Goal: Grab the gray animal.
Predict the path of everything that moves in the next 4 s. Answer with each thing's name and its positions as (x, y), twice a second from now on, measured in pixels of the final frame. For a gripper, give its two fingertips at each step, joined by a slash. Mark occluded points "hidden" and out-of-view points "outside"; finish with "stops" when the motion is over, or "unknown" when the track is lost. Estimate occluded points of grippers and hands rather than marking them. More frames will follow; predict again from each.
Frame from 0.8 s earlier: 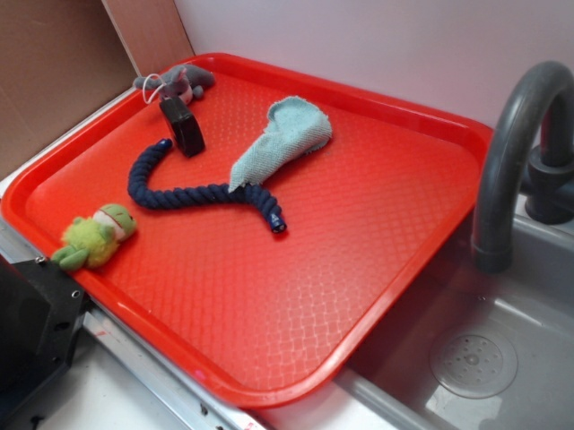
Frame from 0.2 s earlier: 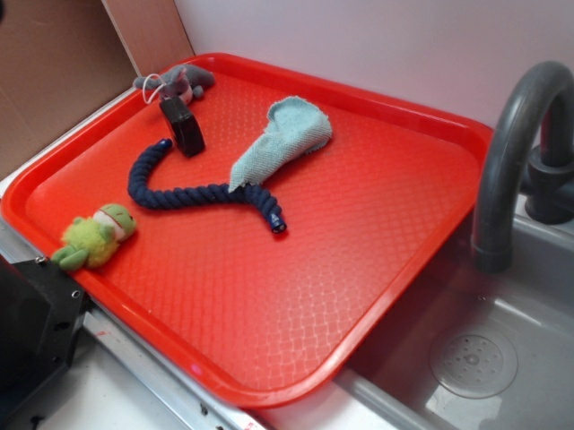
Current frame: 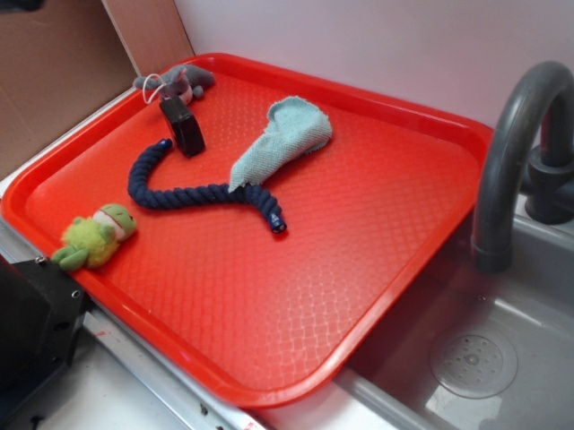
gray plush elephant: (176, 83) (176, 83) (176, 83) (174, 84) (172, 86) (170, 88) (169, 91) (146, 63) (111, 19)
black robot gripper: outside outside (94, 50)/(152, 33) (127, 78)/(178, 63) (148, 99)/(195, 86) (155, 105)/(193, 94) (160, 107)/(187, 99) (136, 78)/(164, 72) (100, 31)/(128, 23)

